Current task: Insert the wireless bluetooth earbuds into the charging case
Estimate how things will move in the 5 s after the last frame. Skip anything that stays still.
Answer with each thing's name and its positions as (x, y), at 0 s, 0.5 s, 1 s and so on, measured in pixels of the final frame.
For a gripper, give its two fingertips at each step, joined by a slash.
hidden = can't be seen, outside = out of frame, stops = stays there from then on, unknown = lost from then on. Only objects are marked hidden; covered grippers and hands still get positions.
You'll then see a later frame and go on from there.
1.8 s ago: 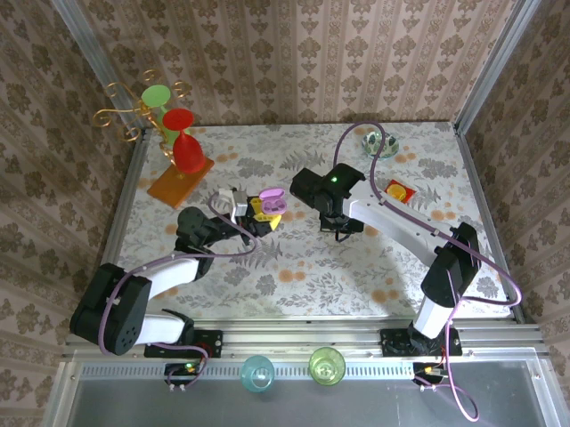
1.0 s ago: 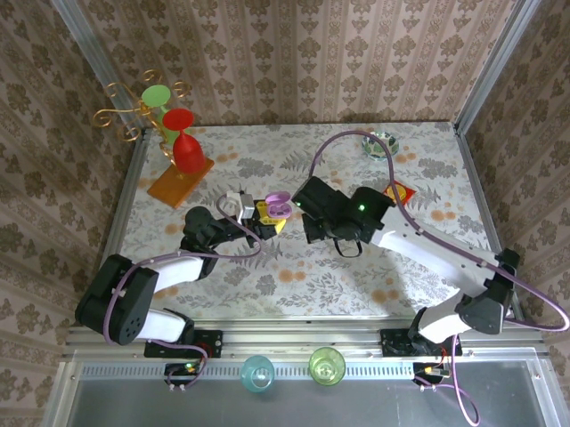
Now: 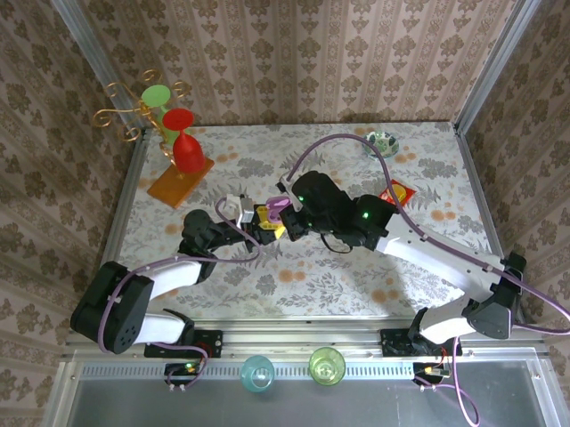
purple earbud charging case: (278, 208) (278, 209) (278, 209) (278, 209) (276, 208) (266, 209) (254, 209) (251, 210) stops
robot's left gripper: (283, 214)/(285, 224) (283, 215)/(285, 224) (282, 215)/(285, 224) (282, 215)/(285, 224) (282, 214)/(284, 224) (268, 209)/(271, 219) (256, 213)/(261, 224) stops
robot's right gripper: (284, 214)/(284, 214) (285, 210)/(285, 210) (288, 211)/(288, 211) (284, 215)/(289, 211) (289, 210)/(299, 204) (310, 217)/(324, 214) (265, 222)/(278, 220) (224, 222)/(237, 217) (232, 221)/(237, 218) (252, 230)/(256, 228) (321, 246)/(327, 245)

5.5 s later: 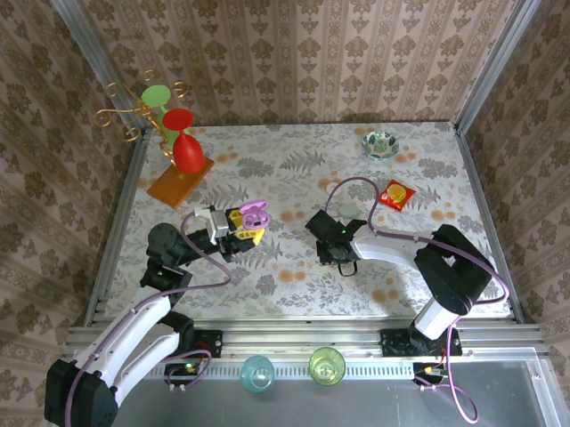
purple earbud charging case: (255, 214) (255, 214) (253, 213) (248, 210) (246, 208) (246, 208) (246, 208) (246, 208) (246, 208) (247, 205) (251, 203)
robot's left gripper: (258, 216)/(262, 227) (258, 215)/(262, 227) (258, 214)/(262, 226) (251, 210)/(256, 221) (249, 210)/(255, 220) (249, 210)/(255, 220) (249, 210)/(255, 220) (249, 210)/(255, 220) (249, 210)/(255, 220) (248, 206)/(255, 215) (255, 204)/(261, 213)
robot's right gripper: (328, 255)/(335, 254) (322, 260)/(334, 259) (318, 259)/(331, 257) (323, 258)/(330, 251) (322, 260)/(327, 254) (323, 260)/(328, 251) (330, 265)/(333, 256) (331, 265)/(333, 258) (330, 261)/(332, 258) (328, 252)/(331, 250) (300, 234)/(303, 233)

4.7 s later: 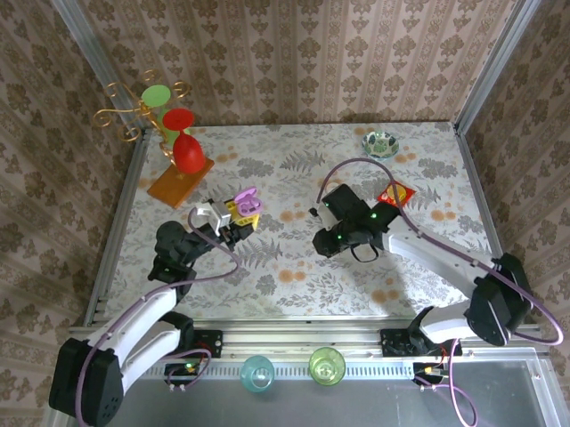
purple earbud charging case: (248, 202) (254, 203) (259, 205) (262, 207) (263, 209) (263, 209) (262, 209) (261, 207) (260, 205) stops
robot's left gripper: (250, 204)/(257, 213) (262, 207)/(268, 216) (265, 207)/(271, 217) (266, 207)/(272, 217) (265, 207)/(272, 216) (265, 207)/(272, 216) (265, 206)/(271, 216) (265, 206)/(271, 216) (263, 206)/(270, 216) (261, 200)/(268, 209) (262, 199)/(269, 208)
robot's right gripper: (318, 246)/(321, 245) (283, 223)/(286, 221) (262, 220)/(265, 219) (261, 214)/(263, 213) (258, 214)/(262, 213) (258, 214)/(264, 212) (258, 214)/(266, 211) (266, 208)/(282, 200) (264, 201)/(284, 195) (260, 208)/(273, 211) (261, 201)/(265, 204)

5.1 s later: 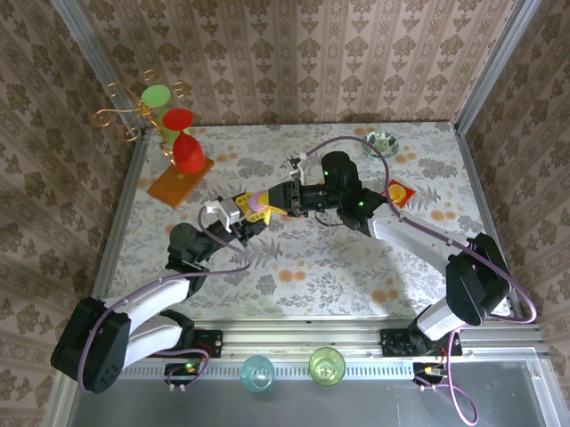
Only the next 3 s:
purple earbud charging case: (258, 201) (281, 198) (284, 204) (288, 205) stops
robot's left gripper: (262, 197)/(269, 208) (253, 202)/(273, 230) (250, 221)/(271, 247) (248, 222)/(269, 247) (203, 207)/(235, 221) (178, 218)/(210, 222) (173, 203)/(204, 204)
robot's right gripper: (262, 201)/(265, 204) (283, 198)/(288, 200) (282, 202)/(288, 204) (284, 203)/(292, 205) (320, 191)/(347, 192) (390, 208)/(423, 211) (384, 197)/(415, 199)

